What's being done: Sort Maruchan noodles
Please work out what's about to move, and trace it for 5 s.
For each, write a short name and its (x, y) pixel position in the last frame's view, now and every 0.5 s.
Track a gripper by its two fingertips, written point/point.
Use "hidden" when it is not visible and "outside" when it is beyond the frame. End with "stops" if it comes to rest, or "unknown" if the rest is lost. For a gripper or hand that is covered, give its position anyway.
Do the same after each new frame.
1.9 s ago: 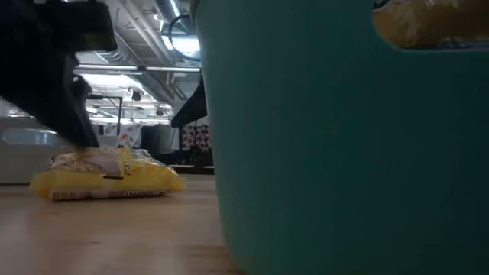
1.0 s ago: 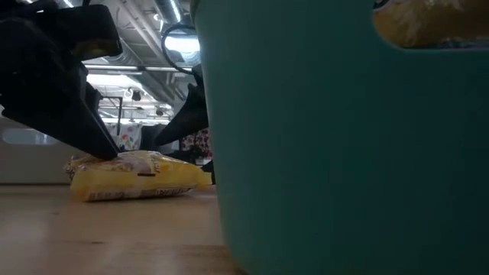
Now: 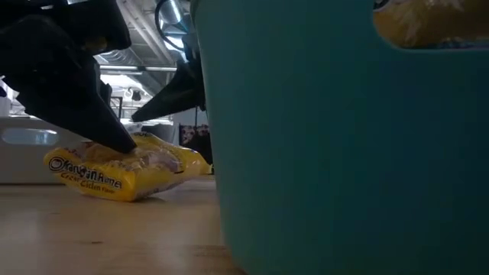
yellow Maruchan noodle packet: (127, 166) (126, 164) (125, 163) (124, 156) (130, 140) (128, 129) (115, 125) (97, 119) (78, 94) (68, 97) (70, 108)
left gripper: (128, 153)/(135, 147) (130, 151)/(136, 145) (127, 137)/(131, 133) (132, 91)/(111, 84) (138, 76)/(94, 71) (134, 81)/(97, 88) (130, 90)/(121, 87) (114, 90)/(111, 85) (88, 71)/(86, 66) (75, 78)/(73, 73) (77, 89)/(76, 84)
right gripper: (134, 121)/(131, 117) (141, 135)/(143, 136) (145, 141)/(150, 146) (145, 133)/(150, 137) (149, 116)/(154, 118) (141, 103)/(147, 104) (141, 92)/(144, 90) (165, 83)/(157, 75) outside outside outside

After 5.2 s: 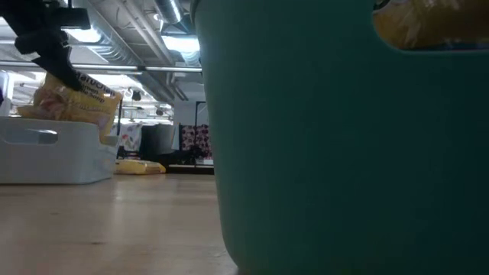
yellow Maruchan noodle packet: (71, 108) (73, 117) (79, 125) (105, 128) (125, 131) (139, 136) (126, 147) stops
white plastic bin: (50, 150) (50, 150) (53, 150) (63, 151) (90, 153) (113, 154) stops
left gripper: (80, 90)/(79, 86) (83, 102)/(83, 96) (89, 110)/(89, 105) (113, 112)/(113, 106) (131, 116)/(131, 111) (145, 121)/(145, 116) (143, 121)/(146, 115) (142, 112)/(147, 111) (136, 128)/(140, 126) (132, 136)/(137, 134) (128, 136)/(132, 134)

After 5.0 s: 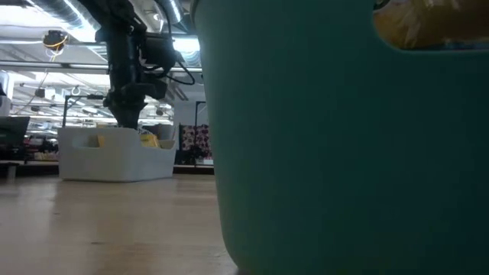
yellow Maruchan noodle packet: (128, 150) (138, 133) (145, 139) (127, 148) stops
left gripper: (128, 136)/(132, 134) (139, 119)/(141, 116) (146, 127)/(148, 123) (129, 132)/(132, 129) (149, 114)/(152, 112) (182, 87)/(185, 82) (194, 70)/(197, 63) (190, 63)/(193, 57) stops

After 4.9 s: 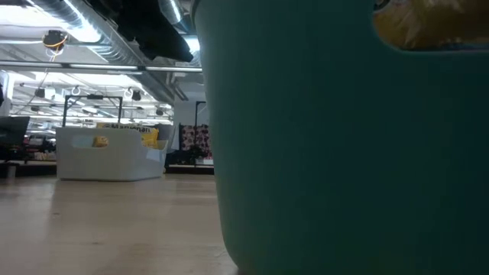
yellow Maruchan noodle packet: hidden hidden hidden hidden hidden hidden hidden hidden hidden (174, 66) (153, 89)
left gripper: (189, 62)/(193, 57) (189, 62)/(193, 57) (211, 95)/(215, 88) (233, 128)/(237, 118) (243, 154)/(249, 144) (248, 171)/(255, 160) (251, 169)/(256, 160) (245, 150)/(248, 143) (217, 116)/(220, 109) (190, 82)/(193, 75) (157, 92)/(159, 86)

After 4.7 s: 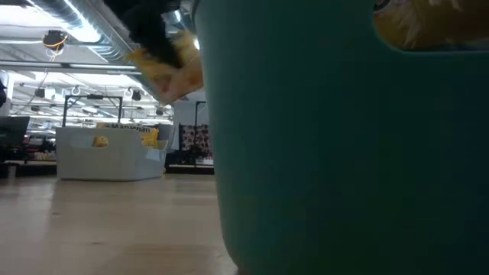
yellow Maruchan noodle packet: (174, 66) (139, 104) (128, 130) (132, 145) stops
left gripper: (179, 68)/(182, 62) (142, 108)/(144, 103) (130, 135)/(132, 130) (139, 143)/(143, 137) (167, 114)/(172, 107) (196, 86)/(201, 76) (219, 79)/(222, 73) stops

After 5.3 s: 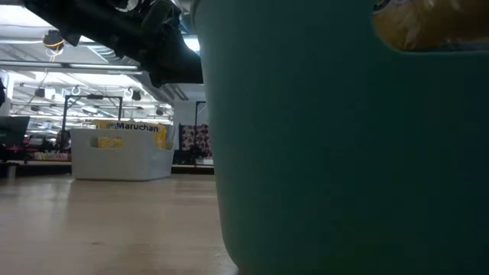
left gripper: (220, 82)/(222, 77) (220, 82)/(222, 77) (220, 82)/(222, 77) (220, 82)/(222, 77) (221, 78)/(223, 73) (234, 98)/(237, 91) (250, 123)/(254, 115) (256, 157)/(261, 147) (256, 168)/(261, 159) (253, 151)/(258, 142) (241, 115)/(246, 107)

